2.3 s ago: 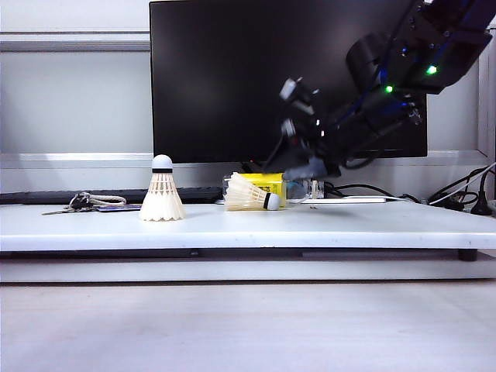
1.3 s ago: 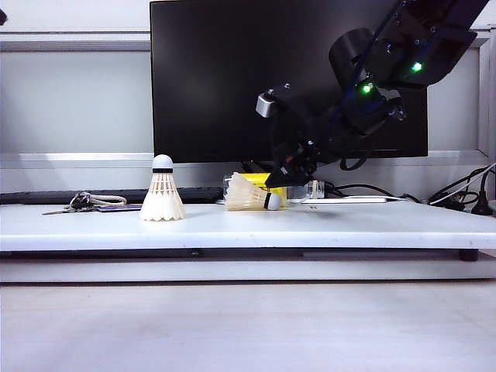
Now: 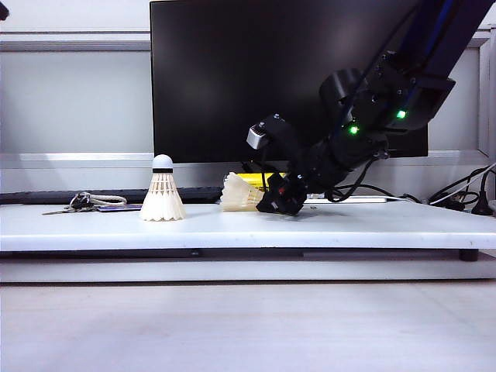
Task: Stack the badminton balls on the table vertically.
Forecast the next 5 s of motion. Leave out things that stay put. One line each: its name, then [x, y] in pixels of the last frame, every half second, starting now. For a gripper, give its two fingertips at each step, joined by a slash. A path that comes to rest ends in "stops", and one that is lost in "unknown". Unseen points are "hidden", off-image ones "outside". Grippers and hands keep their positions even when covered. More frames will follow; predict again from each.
white feather shuttlecock: [246, 195] [254, 196] [281, 190] [315, 176] [352, 162] [372, 177] [357, 160] [341, 171] [302, 186] [268, 184] [258, 195]
robot's left gripper: outside/[9, 16] outside/[9, 16] outside/[9, 12] outside/[11, 4] outside/[11, 1] outside [0, 33]/outside outside outside outside [3, 33]/outside
robot's right gripper: [257, 207]/[267, 198] [266, 208]/[274, 203] [283, 197]/[291, 196] [341, 193]/[349, 189] [383, 137]/[391, 136] [395, 173]/[406, 172] [365, 145]/[379, 146] [358, 161]/[372, 161] [301, 174]/[317, 178] [270, 187]/[286, 196] [265, 190]/[296, 206]

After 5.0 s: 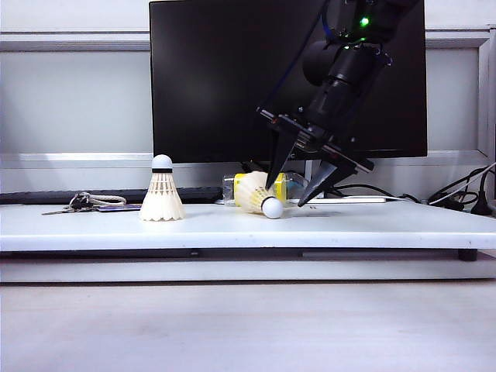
white feather shuttlecock: [258, 195] [236, 197] [228, 199] stops
robot's left gripper: [3, 33]/outside [72, 81]/[89, 53] [167, 79]/[167, 91] [225, 119]/[215, 139] [255, 155]/[244, 172] [274, 170]/[265, 187] [276, 196]/[266, 213] [269, 196]/[259, 213] [277, 199]/[269, 213] [278, 207]/[270, 222] [277, 207]/[268, 222]
robot's right gripper: [265, 190]/[296, 206] [271, 101]/[299, 120] [329, 28]/[358, 47] [397, 60]/[420, 74] [398, 29]/[420, 44] [402, 30]/[425, 45] [417, 76]/[440, 89] [411, 82]/[434, 95] [407, 82]/[430, 94] stops

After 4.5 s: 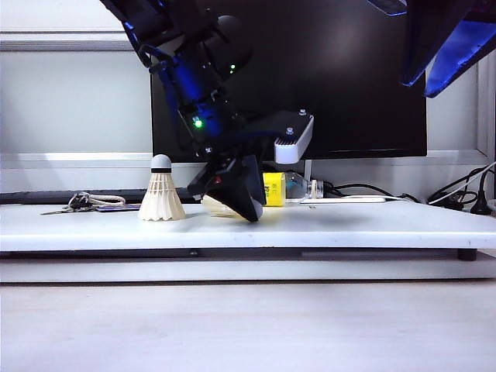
white feather shuttlecock: [230, 199] [230, 199] [229, 198] [225, 198] [222, 198] [222, 198] [222, 198] [239, 175] [232, 111] [193, 79] [174, 104]
robot's left gripper: [278, 207]/[270, 222] [277, 207]/[268, 222] [273, 202]/[263, 217] [270, 203]/[257, 217] [266, 201]/[253, 215] [269, 207]/[256, 222] [269, 209]/[260, 220] [282, 188]/[278, 199] [279, 97]/[284, 100] [221, 36]/[226, 28] [210, 76]/[214, 68]
robot's right gripper: [406, 82]/[429, 94] [406, 82]/[429, 94] [405, 82]/[428, 94] [405, 81]/[428, 94] [405, 82]/[428, 94] [405, 81]/[428, 94] [405, 81]/[428, 94] [405, 81]/[428, 94] [404, 73]/[426, 85] [380, 56]/[401, 74] [380, 56]/[401, 74]

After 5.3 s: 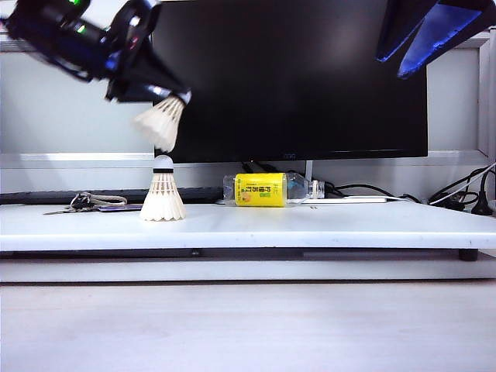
white feather shuttlecock: [164, 121] [167, 122] [164, 125] [164, 122] [160, 135] [161, 155] [165, 172] stops
robot's left gripper: [195, 97]/[198, 90] [194, 98]/[198, 90] [186, 98]/[191, 92] [180, 96]/[186, 90] [177, 110]/[184, 105] [179, 134]/[187, 130] [174, 85]/[188, 73] outside outside stops
robot's right gripper: [380, 56]/[401, 74] [378, 55]/[398, 73] [378, 55]/[399, 73] [378, 55]/[399, 73] [377, 54]/[398, 72] [376, 53]/[397, 72] [369, 51]/[390, 69] outside outside outside outside

